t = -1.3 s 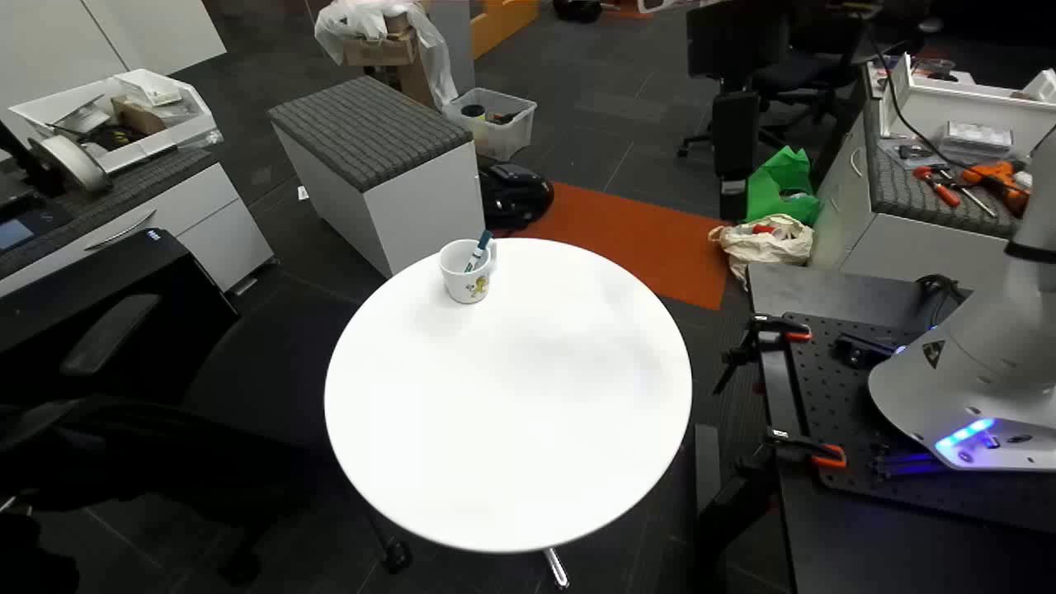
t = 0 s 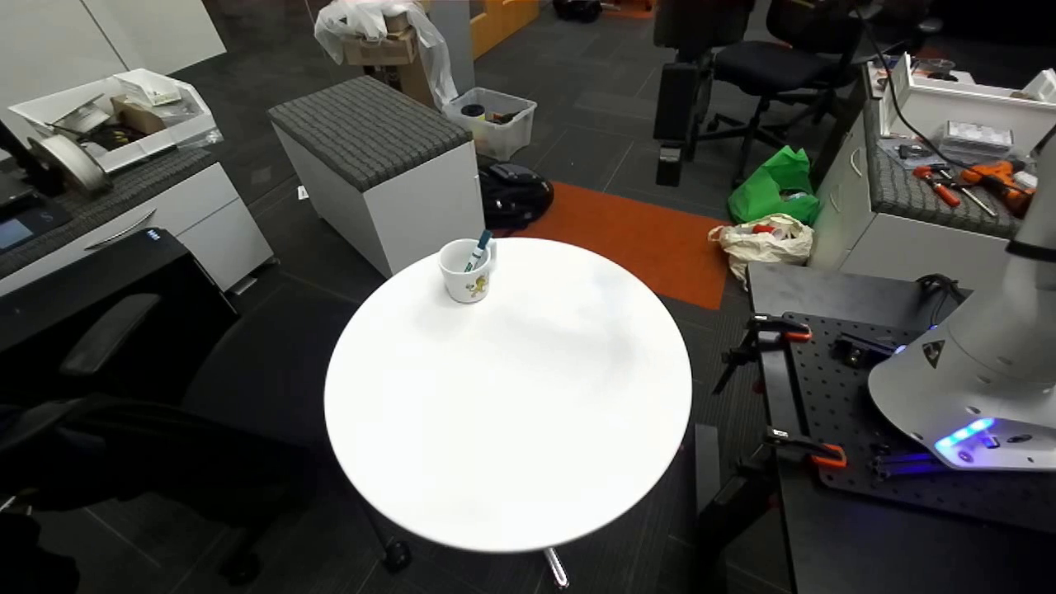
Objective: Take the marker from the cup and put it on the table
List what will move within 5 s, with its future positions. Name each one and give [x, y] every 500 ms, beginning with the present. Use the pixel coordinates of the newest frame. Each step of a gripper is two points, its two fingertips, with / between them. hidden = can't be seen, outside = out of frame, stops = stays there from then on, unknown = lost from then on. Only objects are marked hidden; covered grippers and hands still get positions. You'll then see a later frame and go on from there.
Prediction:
gripper: [679, 161]/[665, 184] [640, 140]/[614, 161] [629, 126]/[607, 156] [611, 111]/[606, 151] [565, 114]/[579, 156] [529, 134]/[549, 174] [520, 160]/[541, 197] [520, 161]/[542, 198] [515, 170]/[535, 206] [500, 179]/[521, 215] [483, 201]/[504, 234]

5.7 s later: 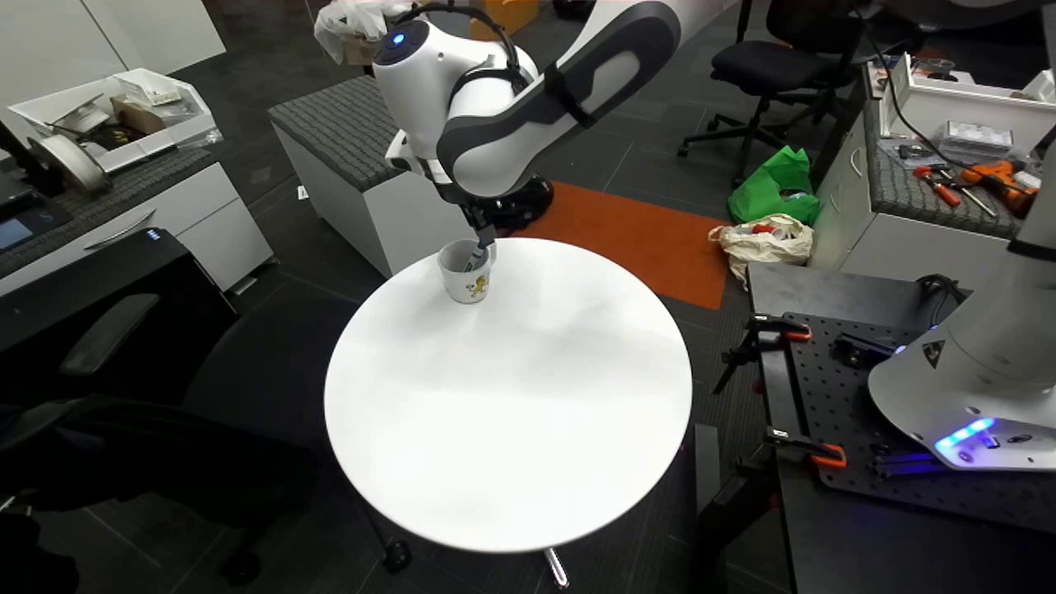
green marker: [472, 261] [472, 261] [472, 261] [472, 261] [470, 259] [468, 258] [466, 256] [468, 241] [475, 221] [460, 221] [447, 255]
gripper: [475, 221]/[488, 242] [471, 229]/[483, 250] [473, 237]/[482, 252] [476, 237]/[484, 252] [478, 240]/[482, 247] [477, 240]/[481, 246] [475, 237]/[478, 244] [474, 224]/[478, 230] [483, 201]/[486, 208] [476, 189]/[480, 197] [440, 235]/[445, 244]

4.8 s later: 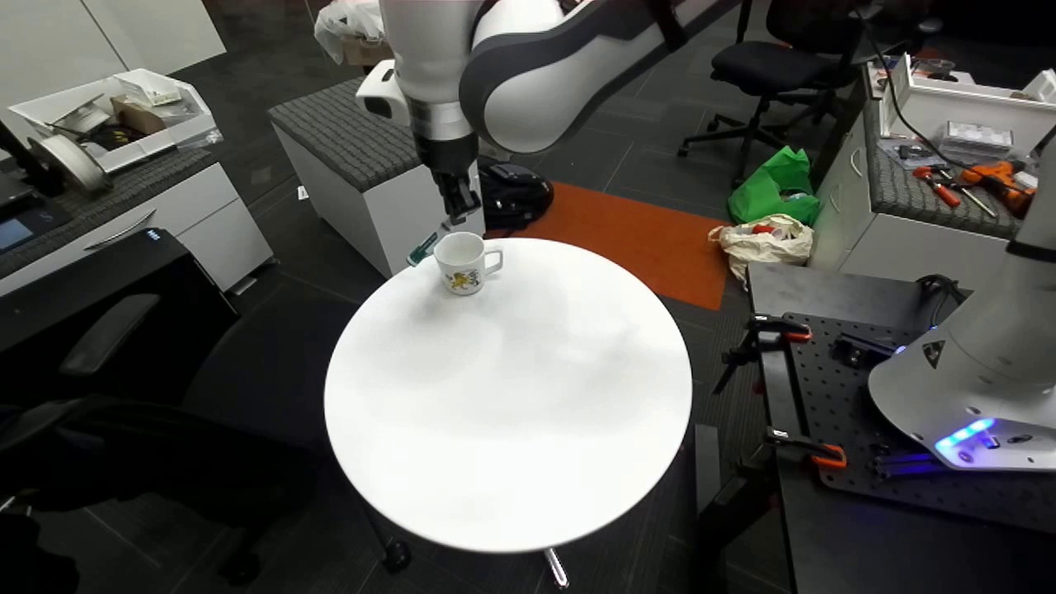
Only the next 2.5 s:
green marker: [441, 236] [458, 283] [475, 329] [489, 367] stops
gripper: [453, 210]/[458, 219] [434, 278]/[440, 287] [467, 322]/[474, 330] [477, 326]/[495, 347] [477, 299]/[509, 337] [487, 269]/[518, 311]

